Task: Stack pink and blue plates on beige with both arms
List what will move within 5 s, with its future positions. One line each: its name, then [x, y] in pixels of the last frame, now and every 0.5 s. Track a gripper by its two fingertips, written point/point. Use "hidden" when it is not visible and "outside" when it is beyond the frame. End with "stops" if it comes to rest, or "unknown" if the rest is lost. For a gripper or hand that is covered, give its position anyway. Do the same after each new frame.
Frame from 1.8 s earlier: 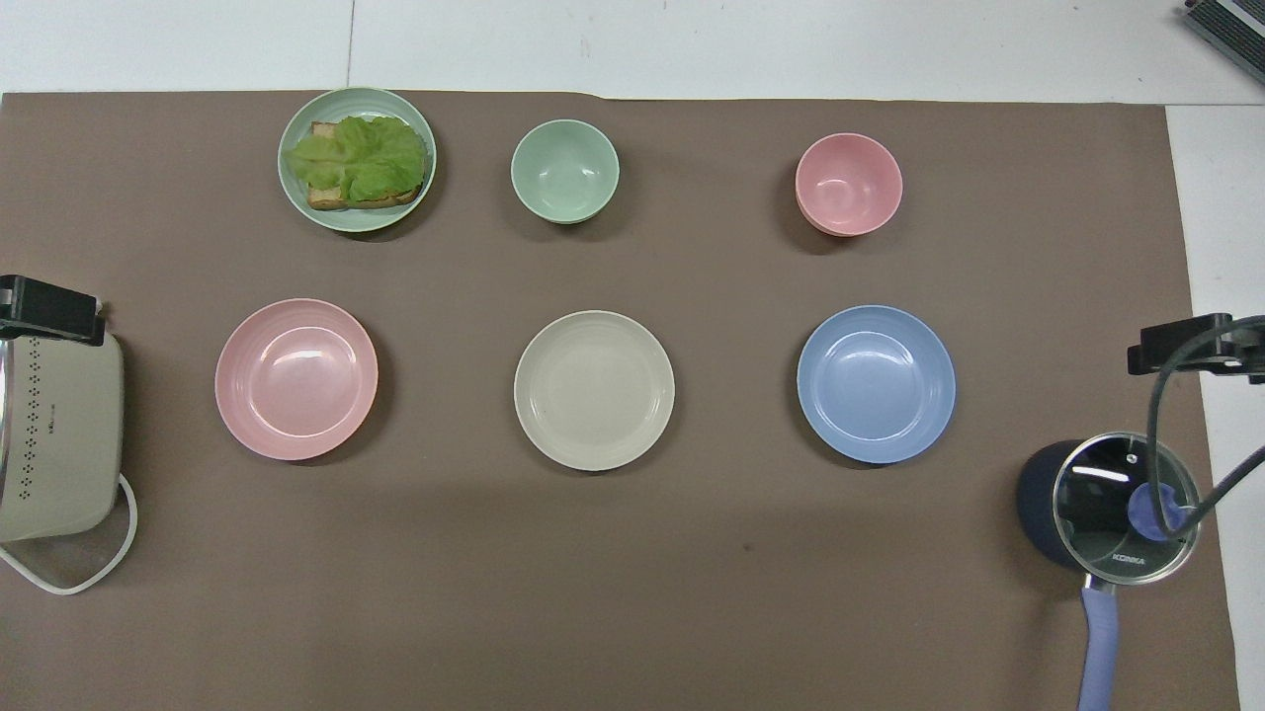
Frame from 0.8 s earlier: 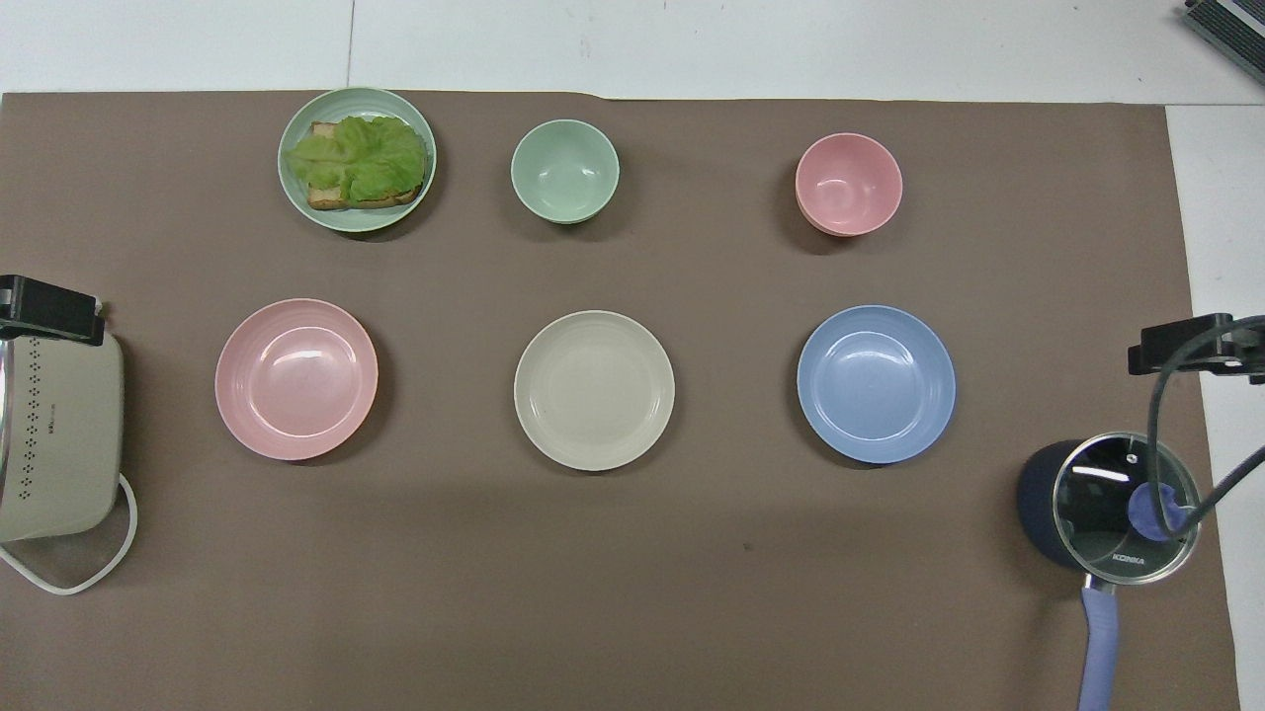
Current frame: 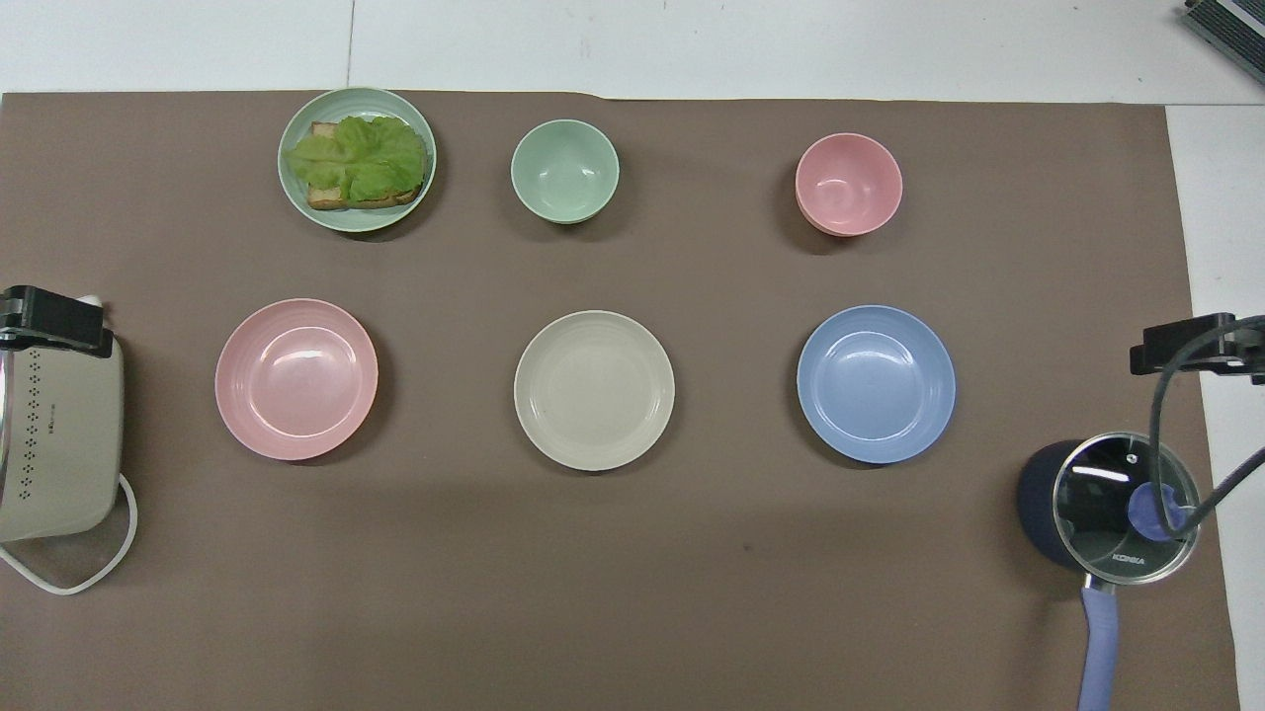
pink plate: [297, 379] [297, 379] [297, 379] [297, 379] [297, 379] [297, 379] [302, 379] [301, 377] [301, 375] [332, 374] [469, 380]
robot's left gripper: [97, 342]/outside [142, 346]/[36, 353] [186, 354]/[96, 361] [235, 362]/[158, 369] [252, 376]/[181, 384] [257, 382]/[191, 390] [241, 387]/[223, 389] [226, 384]/[219, 385] [215, 379]/[211, 380] [289, 375]/[285, 376] [414, 378]/[410, 378]
robot's right gripper: [1253, 370]/[1140, 360] [1253, 370]/[1140, 360] [1253, 370]/[1139, 361] [1252, 371]/[1140, 362] [1252, 372]/[1139, 362] [1252, 372]/[1139, 362] [1253, 372]/[1140, 362] [1253, 372]/[1140, 362] [1254, 373]/[1141, 363] [1251, 374]/[1139, 363] [1153, 370]/[1058, 363]

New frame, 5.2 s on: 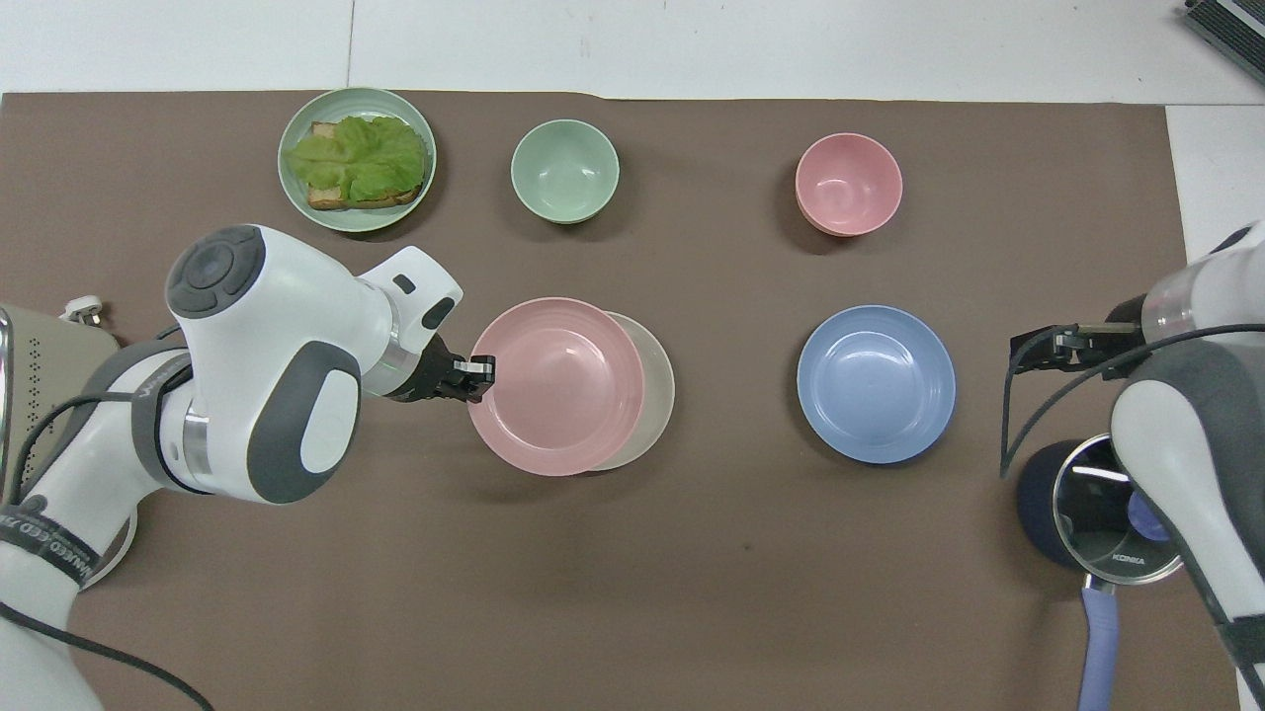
pink plate: [557, 385] [593, 389] stops
blue plate: [876, 383] [876, 383] [876, 383] [876, 383] [879, 382] [894, 365] [889, 355] [796, 362] [673, 371] [645, 378] [605, 390]
robot's left gripper: [472, 388]/[469, 389] [516, 396]/[512, 397] [522, 398]/[517, 398] [542, 388]/[493, 395] [466, 338]/[394, 348] [330, 304]/[251, 309] [234, 296]/[142, 296] [170, 300]/[65, 302] [147, 303]/[36, 305] stops
robot's right gripper: [1105, 371]/[1018, 364] [1033, 365]/[958, 362] [990, 377]/[925, 375] [973, 382]/[928, 380] [954, 379]/[946, 379] [974, 353]/[970, 353] [958, 337]/[954, 338] [844, 350]/[840, 350] [731, 364]/[727, 364] [695, 375]/[692, 375] [679, 383]/[675, 383]

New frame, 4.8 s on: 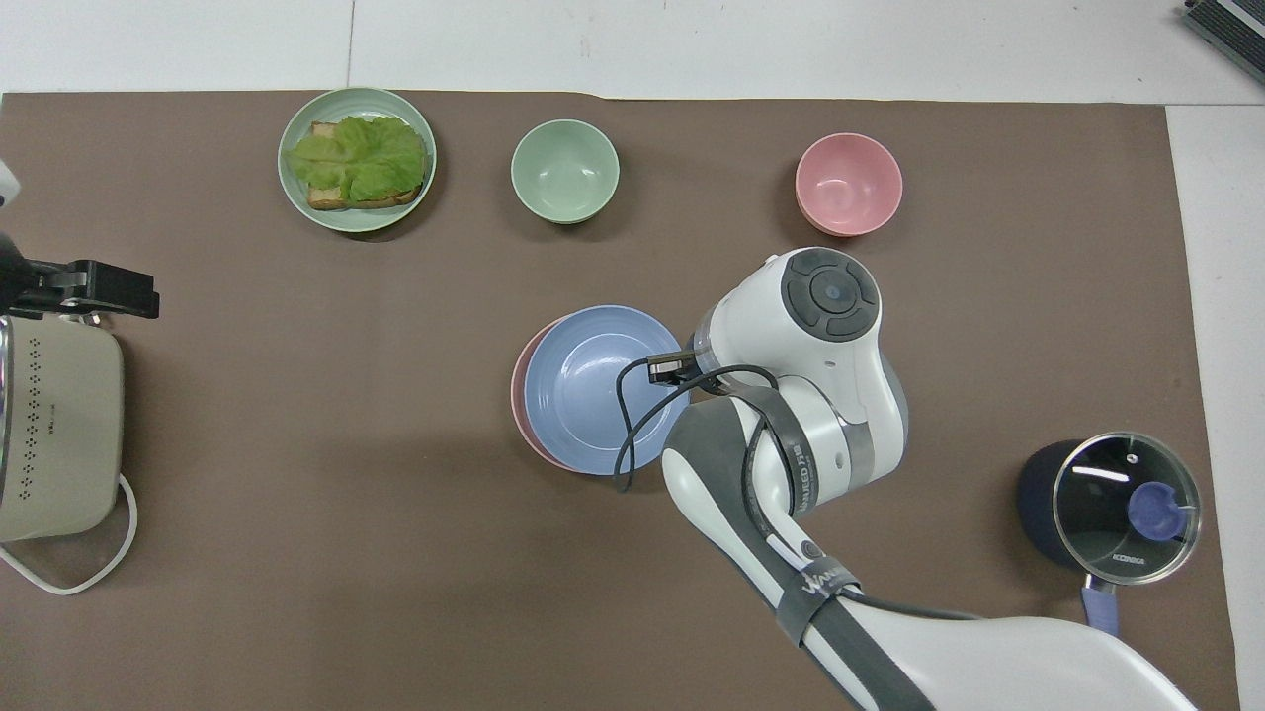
robot's right gripper: [682, 382]/[678, 382] [679, 384]/[676, 384] [679, 382]/[676, 383] [679, 383]/[675, 384] [694, 386]/[659, 389] [748, 345]/[678, 349] [860, 302]/[781, 307] [1012, 287]/[915, 281] [1146, 315]/[1037, 302] [1226, 348]/[1113, 331] [1245, 367]/[1131, 363]

